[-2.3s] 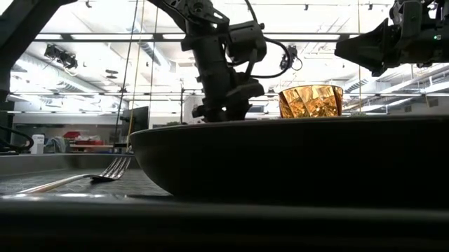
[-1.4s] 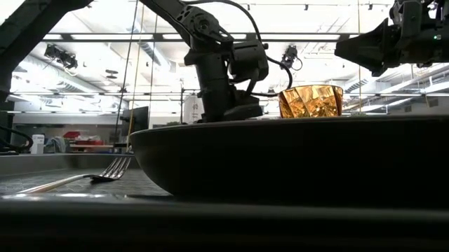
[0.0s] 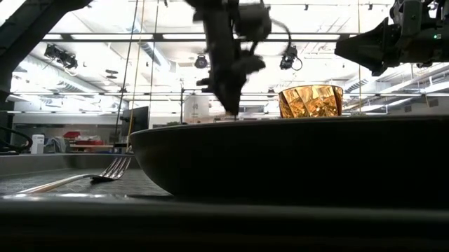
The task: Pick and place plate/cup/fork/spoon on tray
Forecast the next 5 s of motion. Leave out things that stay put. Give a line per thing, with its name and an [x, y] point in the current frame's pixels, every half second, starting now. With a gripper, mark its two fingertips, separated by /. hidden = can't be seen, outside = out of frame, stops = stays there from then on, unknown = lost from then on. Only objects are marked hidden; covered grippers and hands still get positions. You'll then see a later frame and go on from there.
spoon with wooden handle: hidden [214, 70] [115, 101] [36, 132] [40, 159] [39, 175] stops
robot's left gripper: [234, 118]/[236, 118] [228, 76]/[231, 74] [129, 81]/[133, 80] [32, 136]/[39, 137] [39, 178]/[47, 178] [22, 186]/[42, 186] [70, 101]/[94, 101] [244, 15]/[255, 15] outside outside outside

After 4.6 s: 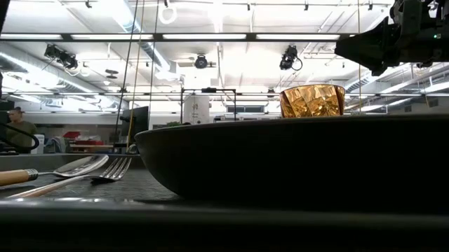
robot's left gripper: outside outside [134, 14]/[121, 2] [103, 22]/[87, 10] [102, 63]/[91, 55] [115, 45]/[108, 37] [110, 40]/[102, 31] [111, 40]/[102, 31] [103, 33]/[92, 23] [103, 33]/[92, 23] [113, 42]/[106, 34]
robot's right gripper: [338, 45]/[337, 50] [338, 45]/[337, 50] [338, 45]/[337, 50] [338, 45]/[337, 50] [338, 45]/[337, 50] [338, 45]/[337, 50] [338, 45]/[337, 50] [342, 41]/[341, 47] [346, 52]/[345, 56] [349, 70]/[347, 73] [349, 66]/[348, 68]

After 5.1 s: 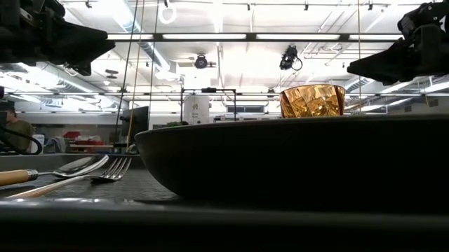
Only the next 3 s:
robot's left gripper: [114, 43]/[107, 35] [109, 38]/[99, 29] stops

